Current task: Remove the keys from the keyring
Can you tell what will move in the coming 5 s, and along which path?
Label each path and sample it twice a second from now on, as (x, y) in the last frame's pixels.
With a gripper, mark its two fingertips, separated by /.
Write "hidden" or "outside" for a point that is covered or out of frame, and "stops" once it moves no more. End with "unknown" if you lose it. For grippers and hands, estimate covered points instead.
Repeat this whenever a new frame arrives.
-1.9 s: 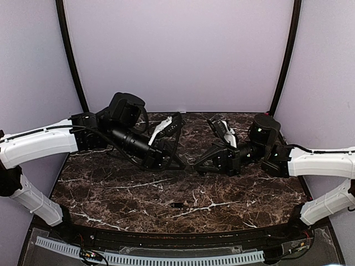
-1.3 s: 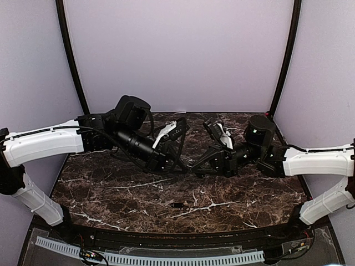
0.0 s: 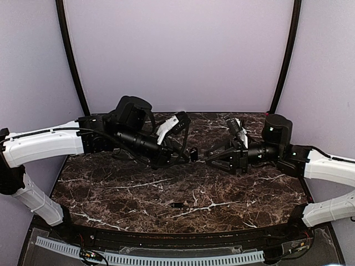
keyring with silver and black keys: (192, 156) (187, 160) (183, 169) (182, 170) (181, 170) (180, 168) (179, 166) stops
robot's left gripper: (188, 160)/(188, 161) (182, 166)/(183, 166) (179, 177)/(180, 177) (180, 179)/(180, 179) (180, 180)/(180, 180) (177, 178)/(177, 178) (178, 176)/(178, 176) (180, 174)/(179, 174) (178, 174)/(178, 174) stops
robot's right gripper: (207, 162)/(206, 154) (204, 163)/(206, 148) (189, 172)/(190, 159) (183, 168)/(183, 166) (184, 169)/(184, 169) (179, 162)/(179, 162) (178, 157)/(178, 157) (179, 155)/(179, 155) (176, 158)/(176, 158) (185, 168)/(182, 157) (197, 167)/(197, 152)

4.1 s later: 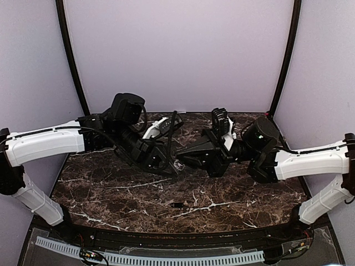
keyring with silver and black keys: (180, 164) (182, 163) (181, 165) (180, 171) (178, 171) (176, 171) (176, 169) (176, 160) (178, 158) (179, 159) (175, 176)
robot's left gripper: (178, 173)/(178, 174) (179, 169)/(179, 169) (178, 174)/(178, 174) (176, 179)/(176, 179) (175, 179)/(176, 179) (175, 181)/(175, 181) (174, 178)/(175, 178) (175, 169)/(175, 169) (177, 167)/(177, 167) (179, 166)/(179, 166) (170, 185)/(170, 185)
robot's right gripper: (175, 158)/(175, 158) (189, 172)/(185, 158) (199, 162)/(200, 147) (180, 177)/(181, 164) (181, 175)/(182, 166) (177, 168)/(177, 168) (177, 163)/(177, 163) (177, 150)/(177, 150) (173, 146)/(173, 146) (179, 149)/(179, 145) (198, 152)/(201, 136)

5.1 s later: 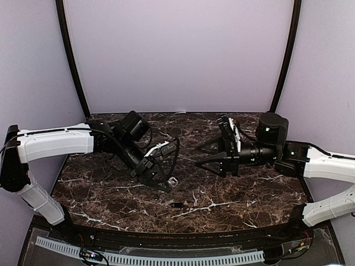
keyring with silver and black keys: (174, 182) (173, 187) (171, 190) (171, 189) (171, 189) (171, 188) (172, 184) (170, 180) (169, 177) (171, 176) (174, 176)
robot's left gripper: (170, 190)/(170, 190) (170, 195)/(170, 195) (169, 198)/(168, 198) (169, 198)/(168, 198) (169, 198)/(168, 199) (168, 199)/(168, 199) (170, 194)/(169, 194) (166, 190)/(165, 190) (167, 182)/(167, 182) (170, 179)/(170, 179) (170, 179)/(170, 180)
robot's right gripper: (196, 164)/(197, 149) (184, 187)/(181, 174) (174, 191)/(172, 184) (171, 187)/(168, 179) (169, 189)/(167, 183) (169, 185)/(169, 185) (169, 178)/(168, 177) (164, 174)/(164, 174) (180, 177)/(180, 172) (185, 168)/(188, 159) (181, 176)/(187, 167)

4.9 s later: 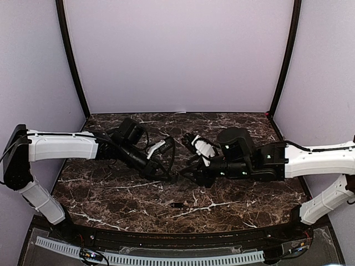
keyring with silver and black keys: (174, 176) (174, 177) (174, 177) (175, 176) (174, 173) (174, 168) (171, 167) (166, 162) stops
robot's left gripper: (170, 179)/(170, 179) (170, 179)/(170, 179) (170, 179)/(170, 179) (171, 179)/(171, 179) (172, 178)/(172, 178) (172, 174)/(172, 174) (170, 174)/(170, 174) (166, 170)/(166, 170) (164, 167)/(164, 167) (164, 161)/(164, 161) (164, 164)/(164, 164)
robot's right gripper: (181, 172)/(187, 163) (175, 176)/(181, 167) (175, 173)/(176, 171) (176, 171)/(176, 171) (178, 166)/(178, 166) (177, 159)/(177, 159) (173, 161)/(173, 161) (167, 156)/(167, 156) (161, 152)/(161, 152) (186, 149)/(196, 139) (171, 165)/(177, 155)

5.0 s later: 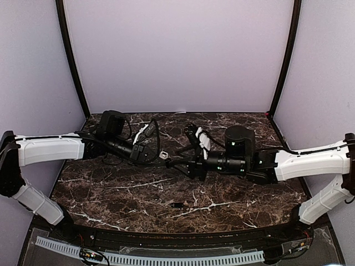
keyring with silver and black keys: (165, 158) (165, 164) (164, 170) (161, 170) (161, 169) (163, 164) (163, 163) (161, 162) (167, 160) stops
robot's left gripper: (164, 164)/(164, 164) (164, 167)/(164, 167) (162, 175)/(162, 175) (160, 175)/(159, 175) (159, 175)/(159, 175) (159, 166)/(159, 166) (159, 164)/(159, 164) (159, 163)/(158, 164) (162, 156)/(162, 156) (165, 166)/(165, 166) (165, 167)/(165, 168)
robot's right gripper: (171, 163)/(177, 153) (177, 175)/(183, 162) (176, 175)/(175, 160) (162, 185)/(159, 172) (161, 177)/(161, 176) (166, 163)/(166, 163) (165, 164)/(165, 164) (162, 164)/(163, 164) (178, 165)/(180, 151) (166, 156)/(166, 151) (165, 158)/(165, 158)

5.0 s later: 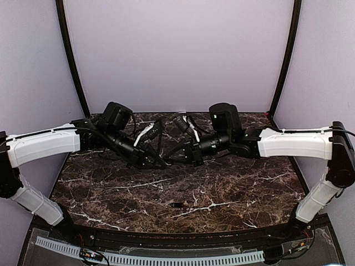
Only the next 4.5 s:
keyring with silver and black keys: (167, 162) (170, 156) (173, 152) (174, 153) (175, 154) (177, 153) (179, 151) (180, 149) stops
robot's left gripper: (165, 167)/(165, 168) (166, 158)/(164, 164) (168, 147)/(167, 150) (171, 149)/(170, 151) (172, 150)/(171, 151) (172, 149)/(172, 150) (175, 145)/(175, 145) (179, 147)/(179, 147) stops
robot's right gripper: (165, 158)/(165, 158) (171, 153)/(171, 153) (173, 143)/(173, 143) (173, 143)/(173, 143) (172, 145)/(172, 145) (175, 147)/(174, 142) (185, 161)/(185, 147) (179, 165)/(181, 149) (178, 156)/(177, 153) (180, 152)/(180, 151)

